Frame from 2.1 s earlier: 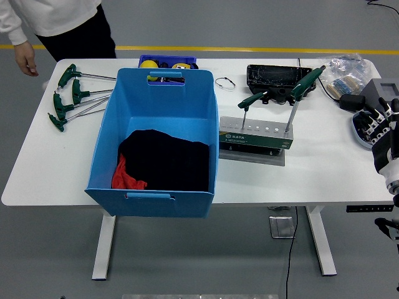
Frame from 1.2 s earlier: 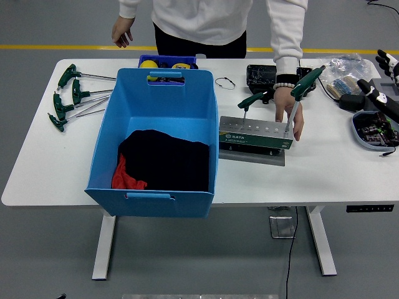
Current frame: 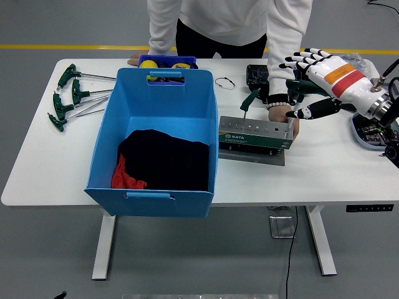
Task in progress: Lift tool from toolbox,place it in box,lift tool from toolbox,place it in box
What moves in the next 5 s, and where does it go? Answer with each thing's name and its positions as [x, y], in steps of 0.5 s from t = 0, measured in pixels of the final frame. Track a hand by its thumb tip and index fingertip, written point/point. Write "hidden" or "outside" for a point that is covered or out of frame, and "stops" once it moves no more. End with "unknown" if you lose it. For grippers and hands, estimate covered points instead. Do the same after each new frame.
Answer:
large green T-handle hex key: [300, 104] [300, 104] [300, 104] [300, 104] [299, 104] [298, 104] [297, 103] [296, 99] [301, 90] [304, 73] [297, 56]
right robot hand: [286, 115]/[280, 66] [289, 100]/[290, 59] [288, 100]/[297, 69] [288, 101]/[303, 77] [285, 102]/[303, 79] [283, 103]/[303, 80] [283, 101]/[303, 79] [288, 98]/[306, 75] [293, 91]/[312, 66] [297, 72]/[319, 45] [289, 55]/[314, 27]
left robot hand: [65, 293]/[50, 298] [66, 286]/[49, 298] [66, 283]/[48, 298] [65, 282]/[48, 298] [65, 281]/[47, 297] [65, 282]/[47, 298] [64, 284]/[47, 298] [63, 286]/[46, 298] [62, 289]/[45, 298] [59, 293]/[44, 298] outside
human hand on the right: [276, 123]/[293, 139] [276, 123]/[293, 138] [276, 123]/[293, 138] [276, 123]/[293, 138] [275, 123]/[293, 138] [274, 123]/[292, 138] [273, 123]/[291, 137] [273, 122]/[291, 136] [276, 121]/[292, 133] [282, 117]/[292, 120] [216, 24]/[223, 27]

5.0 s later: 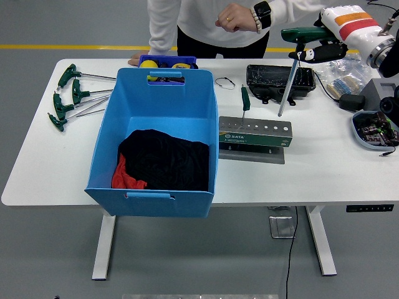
large green T-handle hex key: [297, 56] [260, 26] [181, 70] [173, 126] [147, 161] stops
small green T-handle hex key: [244, 108] [244, 108] [244, 108] [244, 108] [244, 108] [244, 111] [245, 111] [245, 112] [244, 115] stops
right robot hand: [289, 55]/[314, 27] [252, 21]/[276, 0] [170, 72]/[189, 26] [166, 115]/[184, 90] [173, 123]/[174, 91] [193, 115]/[194, 85] [199, 113]/[201, 87] [214, 116]/[218, 93] [220, 126]/[227, 105] [224, 133]/[232, 113] [231, 137]/[239, 116]
left robot hand: outside outside [58, 295]/[42, 298] [57, 292]/[41, 298] [57, 290]/[41, 298] [57, 291]/[41, 298] [59, 284]/[40, 298] [59, 276]/[39, 292] stops
human hand on the right: [216, 24]/[223, 27] [231, 101]/[235, 113] [227, 116]/[237, 121] [227, 116]/[237, 121] [227, 116]/[237, 121] [227, 117]/[237, 122] [227, 117]/[237, 122] [228, 119]/[237, 124] [229, 122]/[238, 126] stops

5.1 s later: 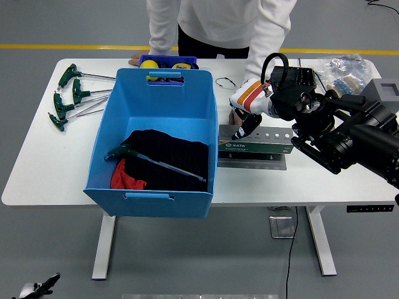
small green T-handle hex key: [245, 118] [245, 118] [245, 118] [246, 118] [249, 117] [251, 110] [253, 100] [250, 83] [233, 65] [198, 70] [178, 99]
right robot hand: [232, 138]/[241, 116] [233, 141]/[243, 120] [236, 143]/[246, 121] [236, 144]/[247, 121] [235, 140]/[248, 119] [235, 128]/[249, 108] [235, 114]/[249, 93] [229, 96]/[244, 75] [210, 77]/[229, 55] [175, 83]/[197, 60] [158, 113]/[175, 91]
left robot hand: [59, 274]/[38, 289] [59, 275]/[38, 290] [58, 277]/[38, 292] [58, 279]/[37, 293] [58, 279]/[37, 294] [56, 284]/[36, 296] [52, 290]/[34, 298] [51, 293]/[33, 298] [50, 295]/[33, 298] [52, 294]/[34, 298] [53, 291]/[34, 298]
human hand on the left: [140, 60]/[129, 62] [140, 60]/[129, 62] [140, 60]/[129, 62] [140, 60]/[129, 62] [152, 55]/[144, 58] outside outside outside outside outside outside
human hand on the right: [229, 124]/[239, 128] [229, 124]/[239, 128] [230, 124]/[240, 128] [235, 125]/[244, 128] [240, 124]/[249, 129] [242, 118]/[249, 126] [243, 110]/[247, 121] [211, 54]/[217, 64] [188, 22]/[196, 24] [127, 23]/[133, 21] [38, 13]/[45, 14]

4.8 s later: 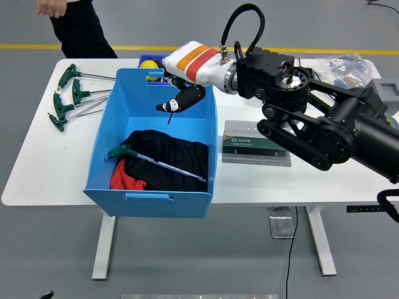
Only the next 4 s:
small green T-handle hex key: [178, 93] [178, 107] [164, 124] [167, 141] [168, 148] stops
right robot hand: [156, 108]/[177, 85] [159, 121]/[171, 100] [165, 132]/[155, 99] [169, 135]/[154, 96] [180, 120]/[171, 75] [225, 82]/[231, 42] [297, 65]/[298, 45] [327, 96]/[332, 88] [360, 100]/[357, 110]

